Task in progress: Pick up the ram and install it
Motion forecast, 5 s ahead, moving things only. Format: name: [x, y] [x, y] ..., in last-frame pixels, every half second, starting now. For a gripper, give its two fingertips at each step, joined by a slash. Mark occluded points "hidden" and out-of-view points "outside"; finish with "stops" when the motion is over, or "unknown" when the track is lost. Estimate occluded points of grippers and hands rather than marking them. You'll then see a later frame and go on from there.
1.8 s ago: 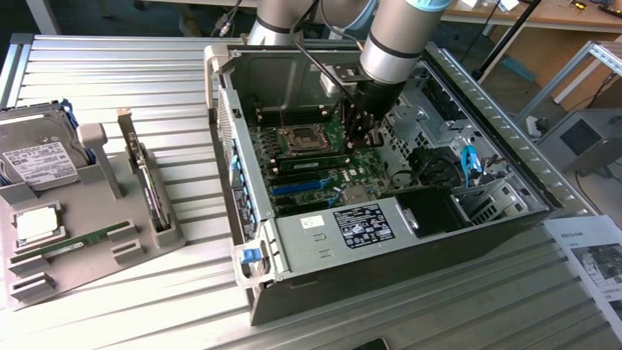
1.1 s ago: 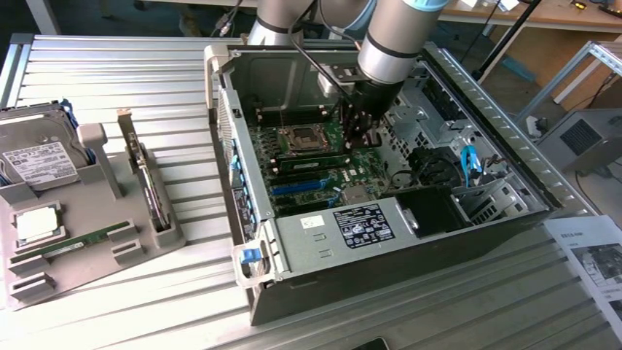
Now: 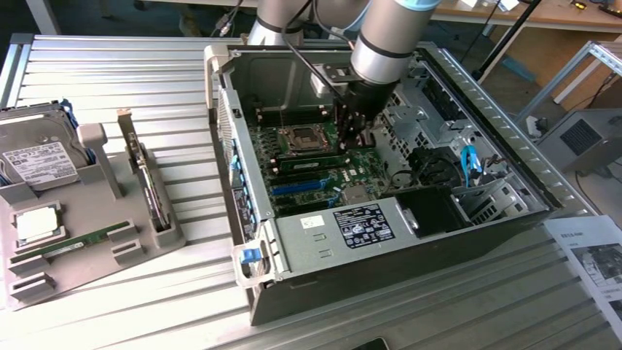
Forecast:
gripper: [342, 151]/[342, 151] [339, 151]/[340, 152] [336, 152]/[337, 152] [333, 152]/[333, 153] [330, 153]/[330, 153] [326, 153]/[326, 154] [322, 154]/[322, 154] [318, 154]/[318, 155] stops

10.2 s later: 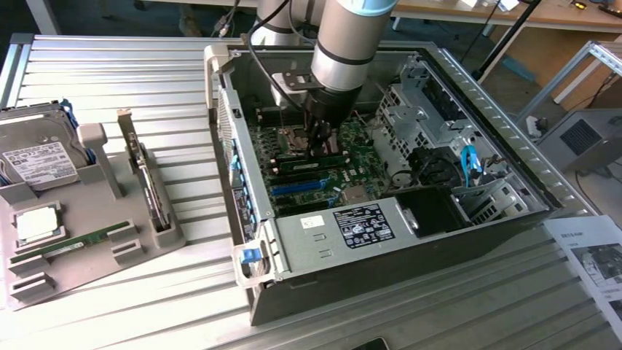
gripper: [314, 158]/[314, 159] [314, 159]/[314, 159] [313, 159]/[313, 159] [313, 159]/[313, 159] [313, 159]/[314, 159] [314, 157]/[314, 157] [315, 155]/[315, 156] [315, 152]/[316, 153] [316, 152]/[316, 152] [317, 147]/[317, 148] [319, 142]/[319, 142]

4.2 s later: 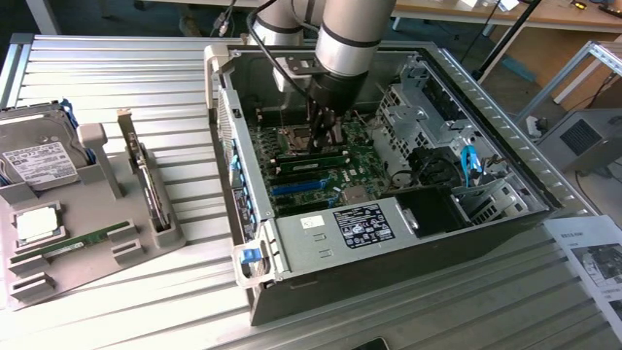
gripper: [316, 150]/[316, 150] [318, 146]/[318, 146] [319, 141]/[319, 141] [320, 137]/[320, 137] [321, 133]/[322, 133] [323, 130]/[323, 130] [324, 126]/[324, 126] [325, 122]/[325, 122] [327, 117]/[327, 117] [328, 113]/[328, 113] [329, 109]/[329, 109]

